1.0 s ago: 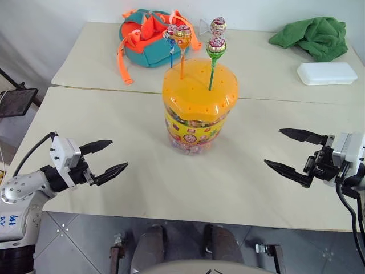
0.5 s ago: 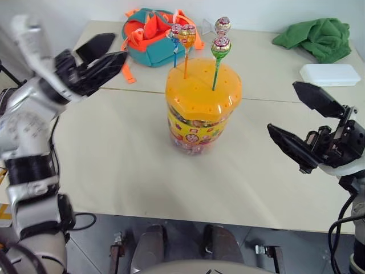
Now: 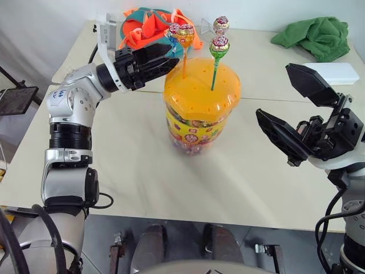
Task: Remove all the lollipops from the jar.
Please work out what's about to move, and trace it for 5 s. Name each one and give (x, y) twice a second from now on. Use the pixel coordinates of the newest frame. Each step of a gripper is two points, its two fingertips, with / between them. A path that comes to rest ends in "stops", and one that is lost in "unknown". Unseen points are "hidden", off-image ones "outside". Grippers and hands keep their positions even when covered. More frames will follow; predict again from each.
blue lollipop: (173, 42) (157, 26) (88, 142) (92, 154) (90, 151) (91, 150) (88, 154) (91, 152) (91, 152) (86, 155) (91, 153)
orange lollipop: (185, 46) (181, 46) (183, 47) (185, 46) (180, 45) (184, 45) (100, 107) (106, 175) (106, 172) (102, 174) (106, 172)
green lollipop: (218, 57) (215, 57) (218, 57) (220, 56) (214, 56) (218, 56) (214, 56) (217, 56) (217, 56) (209, 54) (266, 37)
maroon lollipop with white stick: (219, 34) (214, 33) (218, 33) (220, 33) (215, 32) (218, 32) (214, 31) (217, 31) (217, 31) (210, 29) (218, 29)
left gripper: (172, 46)/(180, 59) (160, 27)/(161, 31) (88, 143)/(91, 145) (85, 123)/(94, 137) (169, 30)/(178, 55) (192, 53)/(193, 61) (105, 111)/(107, 112) (102, 173)/(107, 179) (90, 100)/(104, 120) (109, 75)/(119, 103) (124, 90)/(132, 126)
right gripper: (286, 66)/(257, 110) (275, 67)/(247, 119) (232, 132)/(233, 179) (253, 110)/(244, 156) (286, 83)/(261, 122) (286, 81)/(258, 123) (226, 122)/(230, 175) (228, 135)/(232, 175) (221, 68)/(211, 105) (204, 76)/(201, 85) (257, 60)/(255, 64)

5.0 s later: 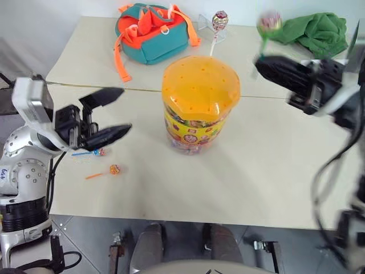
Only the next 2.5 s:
green lollipop: (266, 37) (289, 156) (280, 170) (282, 173) stops
maroon lollipop with white stick: (218, 29) (206, 29) (205, 29) (217, 30) (261, 37) (305, 45)
left gripper: (124, 90)/(132, 126) (142, 122)/(145, 159) (112, 88)/(124, 116) (104, 79)/(111, 99) (122, 93)/(127, 122) (140, 108)/(143, 146)
right gripper: (257, 60)/(255, 64) (293, 160)/(292, 162) (271, 84)/(261, 108) (221, 39)/(211, 54) (255, 48)/(248, 56) (289, 56)/(286, 58)

